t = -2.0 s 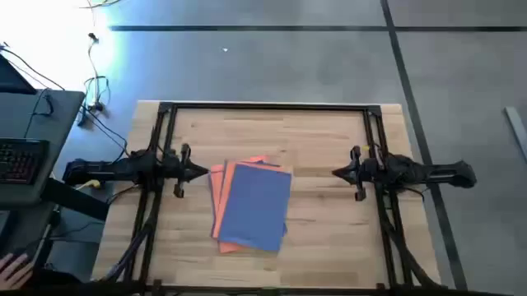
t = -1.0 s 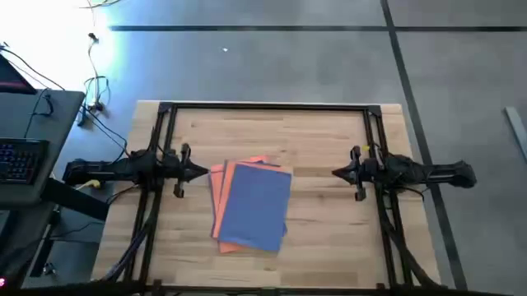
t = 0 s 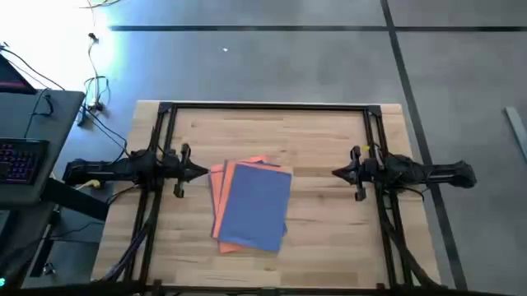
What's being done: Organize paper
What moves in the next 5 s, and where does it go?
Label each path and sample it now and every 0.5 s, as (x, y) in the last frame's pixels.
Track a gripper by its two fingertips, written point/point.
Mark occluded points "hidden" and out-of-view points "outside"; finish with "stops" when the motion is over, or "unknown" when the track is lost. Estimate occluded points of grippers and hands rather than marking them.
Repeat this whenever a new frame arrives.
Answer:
left gripper: (208, 170)/(208, 172) (208, 170)/(208, 172) (208, 169)/(208, 170) (208, 167)/(208, 169) (209, 163)/(209, 165) stops
right gripper: (332, 173)/(332, 172) (332, 172)/(332, 170) (333, 160)/(334, 159) (335, 149)/(336, 147) (322, 148)/(322, 146) (296, 166)/(295, 165) (287, 175)/(286, 173) (285, 177)/(284, 175) (284, 179)/(282, 178) (283, 182)/(281, 181) (283, 184)/(281, 182)

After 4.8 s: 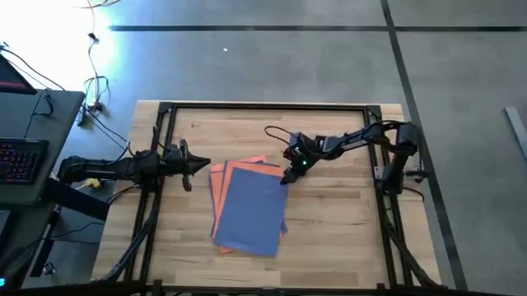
blue paper sheet: (252, 210) (252, 210) (255, 211) (275, 188) (314, 133) (313, 142) (308, 150) (303, 157) (305, 156) (317, 144) (322, 146)
right gripper: (282, 184)/(280, 183) (284, 183)/(282, 182) (288, 182)/(286, 180) (301, 159)/(299, 157) (319, 111)/(318, 109) (319, 154)/(322, 153) (318, 162)/(321, 161) (317, 171)/(319, 170) (321, 169)/(324, 169) (331, 159)/(333, 159) (334, 163)/(336, 163)

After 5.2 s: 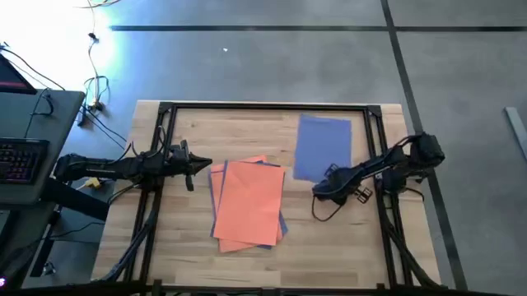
orange paper sheet: (250, 202) (250, 202) (250, 202) (250, 202) (250, 202) (250, 202) (250, 202) (250, 202) (250, 202) (248, 199) (238, 173)
right gripper: (333, 168)/(336, 168) (336, 164)/(338, 164) (329, 171)/(332, 171) (324, 175)/(329, 174) (320, 178)/(329, 176) (311, 188)/(322, 183) (282, 222)/(292, 212) (270, 234)/(277, 225) (267, 228)/(271, 225) (263, 220)/(265, 219) (252, 188)/(254, 187)

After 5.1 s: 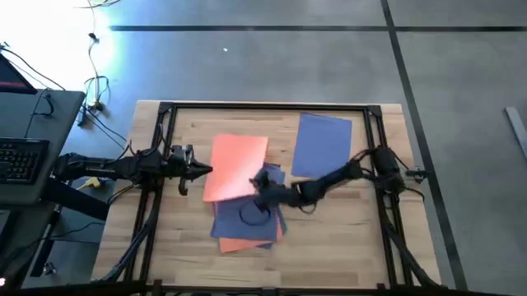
orange paper sheet: (236, 167) (221, 149) (205, 148) (207, 149) (208, 148) (207, 148) (206, 146) (204, 144) stops
right gripper: (249, 181)/(251, 179) (234, 151)/(235, 150) (219, 161)/(220, 160) (220, 158)/(221, 156) (220, 153)/(221, 151) (221, 146)/(222, 144) (224, 139)/(225, 138) (222, 148)/(226, 134) (218, 169)/(225, 134) (238, 190)/(235, 166) (265, 214)/(262, 197)

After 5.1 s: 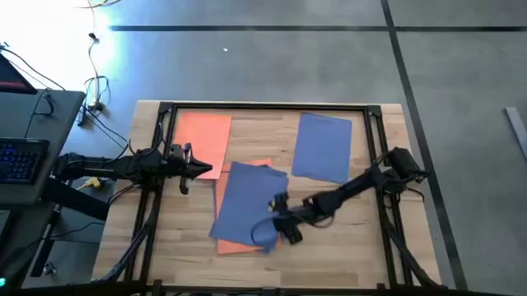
orange paper sheet: (201, 146) (201, 146) (201, 146) (200, 144) (198, 142) (198, 142) (199, 142) (199, 141) (199, 140) (203, 148) (208, 157)
blue paper sheet: (250, 204) (248, 201) (246, 199) (243, 190) (240, 182) (237, 174) (232, 167) (230, 164) (228, 161) (233, 172) (241, 186)
orange paper sheet: (245, 208) (244, 205) (242, 202) (242, 202) (242, 202) (241, 201) (234, 197) (231, 194) stops
blue paper sheet: (249, 206) (247, 204) (245, 202) (245, 202) (245, 202) (244, 202) (238, 198) (235, 195) stops
right gripper: (271, 219)/(268, 203) (267, 220)/(267, 210) (263, 221)/(266, 218) (257, 209)/(258, 207) (252, 202)/(253, 199) (248, 191)/(249, 189) (242, 185)/(243, 183) (235, 180)/(238, 179) (229, 176)/(232, 174) (236, 192)/(239, 190) (247, 211)/(250, 209)

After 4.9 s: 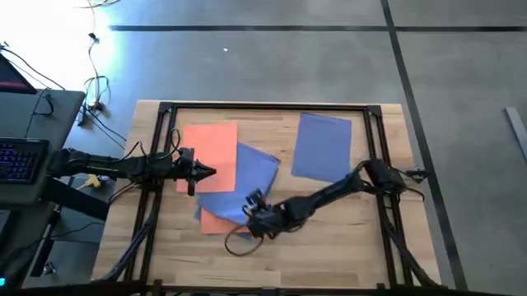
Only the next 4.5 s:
blue paper sheet: (239, 183) (251, 195) (260, 203) (258, 199) (258, 192) (268, 175) (279, 158) (285, 146) (287, 141) (287, 142)
right gripper: (245, 208)/(247, 206) (259, 223)/(261, 221) (269, 234)/(272, 233) (265, 229)/(267, 228) (263, 222)/(266, 221) (275, 207)/(277, 206) (287, 192)/(289, 190) (305, 181)/(312, 179) (292, 167)/(300, 164) (282, 149)/(286, 146)

